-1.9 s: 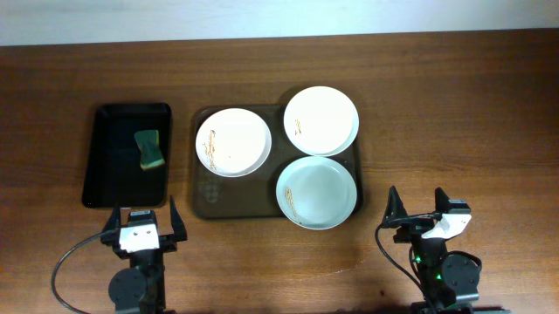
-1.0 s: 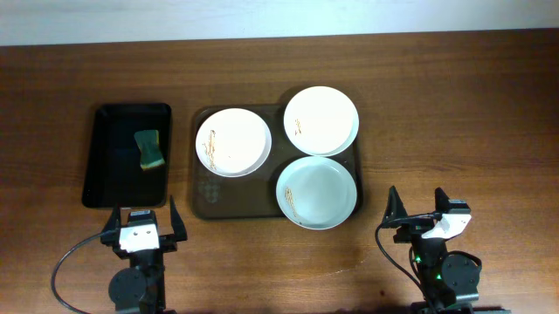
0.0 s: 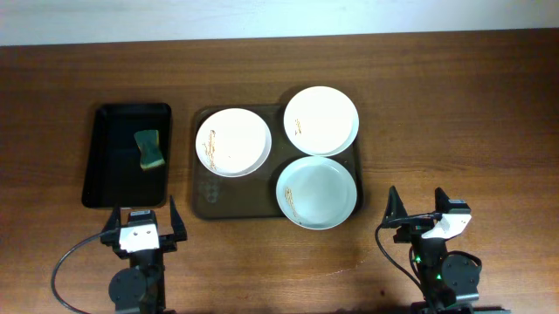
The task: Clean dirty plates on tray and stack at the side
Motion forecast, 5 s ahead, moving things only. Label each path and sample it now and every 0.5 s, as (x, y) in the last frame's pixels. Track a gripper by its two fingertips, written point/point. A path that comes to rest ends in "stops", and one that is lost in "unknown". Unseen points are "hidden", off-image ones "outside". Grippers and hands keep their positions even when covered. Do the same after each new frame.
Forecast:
robot's left gripper: (120, 204)/(170, 198) (120, 204)/(170, 198) (120, 204)/(170, 198) (120, 204)/(170, 198) (123, 203)/(172, 197) (129, 181)/(181, 185) (126, 122)/(174, 118) (131, 122)/(174, 113) (95, 131)/(140, 116) (101, 132)/(141, 119) (126, 142)/(153, 132)
robot's right gripper: (394, 188)/(436, 189) (394, 188)/(436, 189) (394, 188)/(436, 189) (394, 188)/(436, 189) (387, 191)/(428, 189) (389, 178)/(433, 167) (342, 88)/(381, 83) (261, 102)/(286, 100) (256, 145)/(275, 144) (268, 145)/(268, 145) (266, 145)/(267, 145)

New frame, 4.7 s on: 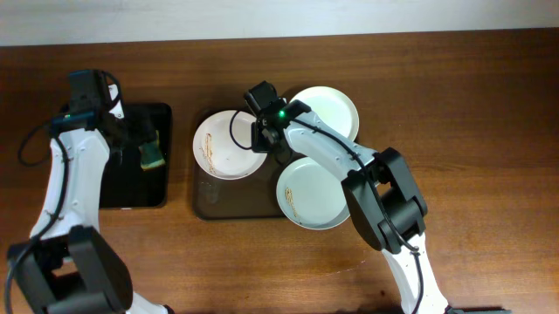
pale pink plate: (231, 145) (231, 145) (231, 145) (228, 146) (224, 149) (225, 149) (242, 144) stops
green and yellow sponge: (149, 149) (151, 152) (152, 154) (150, 149) (150, 141) (165, 135) (206, 140) (225, 147) (222, 149) (220, 155) (227, 153)
robot's left gripper: (112, 143)/(149, 130) (135, 139)/(151, 133) (148, 148)/(155, 146) (146, 139)/(146, 139) (141, 131)/(141, 131) (175, 116)/(175, 116) (209, 131)/(209, 131) (229, 141)/(229, 141) (226, 134)/(226, 134) (216, 156)/(216, 156) (240, 139)/(240, 139)
robot's right gripper: (267, 145)/(267, 145) (266, 145)/(267, 145) (266, 145)/(267, 145) (265, 146)/(265, 146) (261, 149)/(261, 149) (259, 153)/(259, 153) (278, 148)/(278, 148) (277, 147)/(278, 147) (278, 146)/(278, 146) (275, 148)/(275, 148) (282, 143)/(282, 143)

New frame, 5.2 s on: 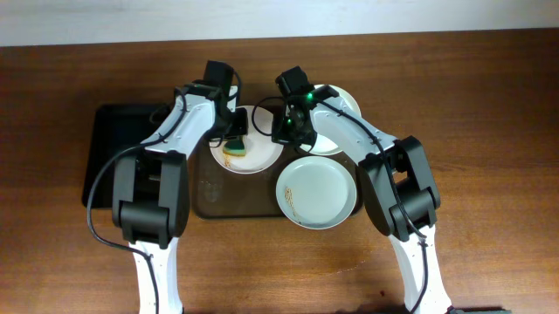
pale pink plate: (246, 140) (245, 140) (245, 140) (243, 146) (242, 143) (242, 140) (250, 144) (266, 118) (272, 94) (268, 98) (362, 100)
green and yellow sponge: (234, 146) (214, 143) (229, 141) (224, 154) (225, 153) (221, 139) (201, 119) (196, 111) stops
robot's left gripper: (239, 135)/(239, 135) (210, 131)/(210, 131) (230, 127)/(230, 127) (216, 148)/(216, 148) (233, 158)/(233, 158) (220, 141)/(220, 141) (201, 103)/(201, 103) (196, 97)/(196, 97) stops
robot's right gripper: (281, 142)/(282, 142) (280, 142)/(280, 143) (280, 143)/(280, 143) (276, 145)/(276, 145) (277, 145)/(277, 145) (277, 144)/(278, 144) (283, 150)/(283, 150) (305, 115)/(305, 115) (297, 101)/(297, 101) (296, 105)/(296, 105) (370, 113)/(370, 113)

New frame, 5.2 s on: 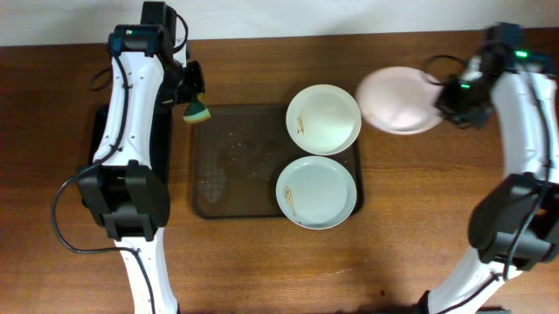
pale pink plate: (400, 100) (415, 118) (429, 135) (435, 142) stops
light blue plate: (316, 193) (316, 193) (316, 193) (296, 186) (262, 175) (253, 164) (250, 162) (247, 160) (243, 165) (241, 167) (243, 158)
green and yellow sponge: (197, 110) (198, 113) (199, 116) (199, 117) (199, 117) (199, 117) (205, 124) (211, 132) (219, 155) (218, 166) (221, 160)
robot's left gripper: (196, 97)/(196, 97) (196, 97)/(196, 97) (202, 104)/(202, 104) (204, 104)/(204, 104) (204, 105)/(204, 105) (204, 105)/(204, 105) (204, 103)/(204, 103) (216, 121)/(216, 121) (236, 149)/(236, 149) (218, 183)/(218, 183) (229, 140)/(229, 140)
robot's right gripper: (444, 115)/(444, 115) (454, 152)/(476, 171) (368, 148)/(391, 156) (348, 194)/(359, 196) (311, 194)/(311, 194) (285, 169)/(293, 171) (283, 160)/(293, 164) (284, 168)/(284, 168) (282, 169)/(282, 169) (278, 172)/(278, 172) (281, 165)/(281, 165)

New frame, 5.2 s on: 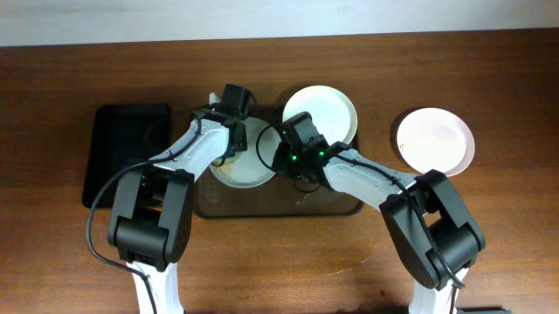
light blue plate: (245, 153) (242, 155) (250, 145) (250, 149) (247, 152) (245, 151) (243, 154) (251, 147) (276, 132) (306, 121) (352, 127)
green and yellow sponge: (225, 155) (221, 158) (231, 148) (236, 158) (241, 156) (235, 140) (215, 140) (207, 139) (206, 137) stops
robot's left gripper: (221, 148)/(221, 148) (216, 155)/(216, 155) (232, 128)/(232, 128) (233, 156)/(233, 156) (259, 142)/(259, 142) (226, 142)/(226, 142) (218, 130)/(218, 130) (210, 128)/(210, 128) (206, 124)/(206, 124) stops
robot's right gripper: (281, 165)/(281, 165) (277, 166)/(277, 166) (283, 162)/(283, 162) (284, 163)/(284, 163) (284, 162)/(284, 162) (281, 162)/(281, 162) (274, 159)/(284, 163) (282, 173)/(282, 173) (330, 136)/(330, 136) (325, 128)/(325, 128) (331, 128)/(332, 128)

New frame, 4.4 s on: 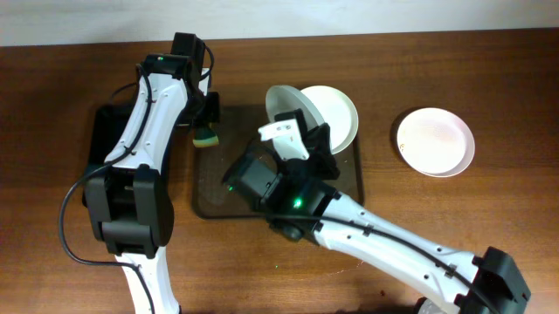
light blue plate: (297, 120) (343, 126) (388, 131) (434, 136) stops
cream white plate: (321, 120) (321, 120) (321, 120) (321, 120) (321, 120) (321, 122) (300, 141) (280, 158) (277, 159) (265, 152) (259, 147)
robot's right gripper: (327, 127)/(327, 127) (325, 128)/(325, 128) (421, 129)/(422, 129) (472, 150)/(474, 152) (410, 99)/(435, 115) (341, 143)/(349, 147) (330, 169)/(336, 170) (295, 134)/(317, 134) (301, 151)/(313, 147) (299, 160)/(299, 160) (292, 154)/(294, 154)

